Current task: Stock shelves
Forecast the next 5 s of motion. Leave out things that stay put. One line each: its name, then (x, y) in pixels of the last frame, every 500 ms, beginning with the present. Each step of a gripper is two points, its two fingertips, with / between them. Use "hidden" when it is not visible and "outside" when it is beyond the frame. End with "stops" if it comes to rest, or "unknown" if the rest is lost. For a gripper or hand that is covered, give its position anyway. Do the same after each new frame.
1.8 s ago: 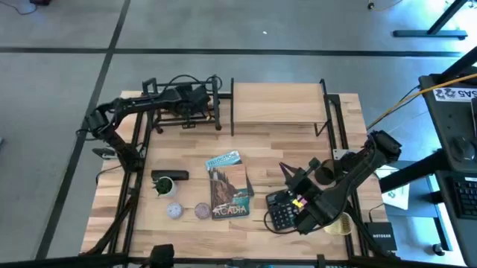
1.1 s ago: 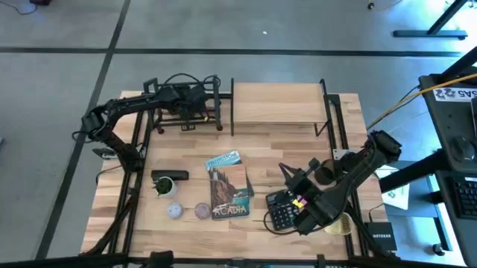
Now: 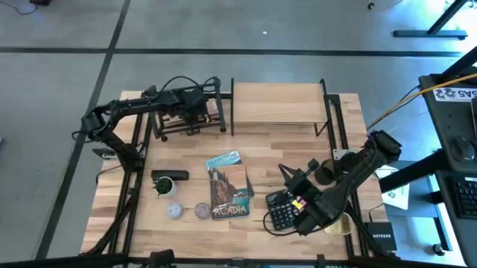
pink and purple landscape notebook: (191, 112) (190, 112) (191, 103) (197, 103) (222, 147) (235, 180) (230, 188) stops
left gripper: (191, 118)/(189, 111) (190, 114)/(189, 111) (191, 105)/(189, 102) (195, 104)/(193, 101) (211, 154)/(210, 151) (220, 185)/(220, 182) (217, 189)/(217, 187) (212, 176)/(211, 171) (208, 156)/(207, 149) (204, 136)/(203, 127) (196, 121)/(195, 111)
right gripper: (278, 165)/(279, 163) (278, 165)/(279, 163) (278, 165)/(279, 163) (279, 168)/(280, 167) (284, 186)/(286, 184) (293, 211)/(294, 208) (297, 222)/(299, 220) (296, 221)/(298, 218) (294, 219)/(296, 216) (293, 216)/(294, 214) (285, 203)/(287, 200)

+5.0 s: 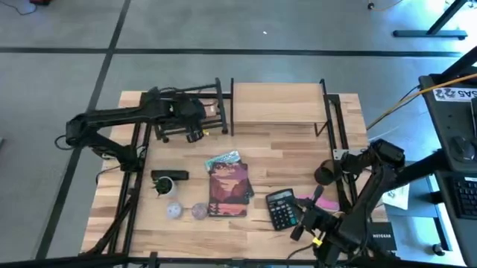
pink and purple landscape notebook: (192, 112) (191, 110) (191, 109) (190, 108) (190, 108) (190, 108) (190, 108) (189, 107) (188, 105) (185, 105) (206, 134)
left gripper: (195, 120)/(194, 110) (196, 118)/(194, 108) (196, 116)/(193, 105) (194, 113)/(192, 103) (192, 112)/(190, 103) (192, 112)/(191, 104) (192, 110)/(192, 106) (192, 108)/(192, 105) (192, 106)/(191, 103) (187, 105)/(186, 102) (200, 135)/(199, 133)
right gripper: (285, 201)/(286, 198) (283, 187)/(284, 185) (282, 182)/(284, 180) (282, 180)/(284, 178) (282, 179)/(284, 177) (282, 177)/(283, 176) (282, 177)/(283, 176) (281, 177)/(283, 176) (282, 178)/(284, 176) (285, 187)/(287, 185) (293, 205)/(295, 203)

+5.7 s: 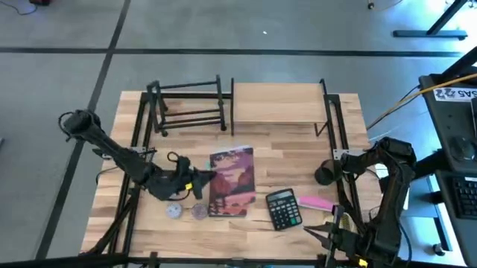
pink and purple landscape notebook: (233, 173) (230, 179) (229, 184) stops
left gripper: (217, 174)/(217, 172) (216, 178)/(216, 176) (216, 180)/(215, 178) (217, 177)/(216, 172) (217, 174)/(216, 167) (209, 166)/(207, 160) (198, 157)/(197, 153) (199, 155)/(198, 152) (199, 146)/(199, 143) (185, 137)/(185, 133) (178, 141)/(178, 138)
right gripper: (303, 229)/(305, 226) (303, 230)/(304, 227) (303, 229)/(304, 227) (304, 227)/(306, 224) (305, 224)/(307, 222) (315, 203)/(315, 201) (327, 178)/(326, 176) (332, 159)/(331, 156) (334, 138)/(334, 135) (327, 145)/(327, 142) (329, 162)/(328, 159)

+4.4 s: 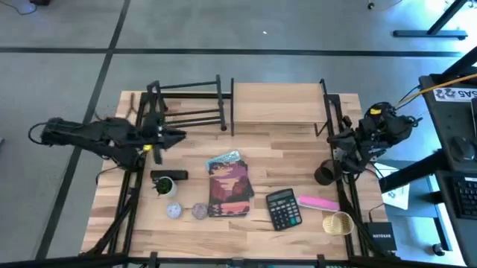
left gripper: (186, 136)/(186, 132) (179, 141)/(179, 137) (177, 141)/(177, 138) (176, 141)/(176, 138) (174, 143)/(174, 141) (177, 150)/(178, 146) (181, 153)/(182, 149) stops
right gripper: (327, 141)/(327, 138) (328, 158)/(328, 155) (320, 157)/(320, 155) (309, 152)/(309, 150) (303, 149)/(303, 147) (299, 148)/(299, 146) (297, 145)/(297, 142) (295, 136)/(296, 133) (295, 136)/(296, 133) (294, 150)/(294, 148) (294, 152)/(294, 149)

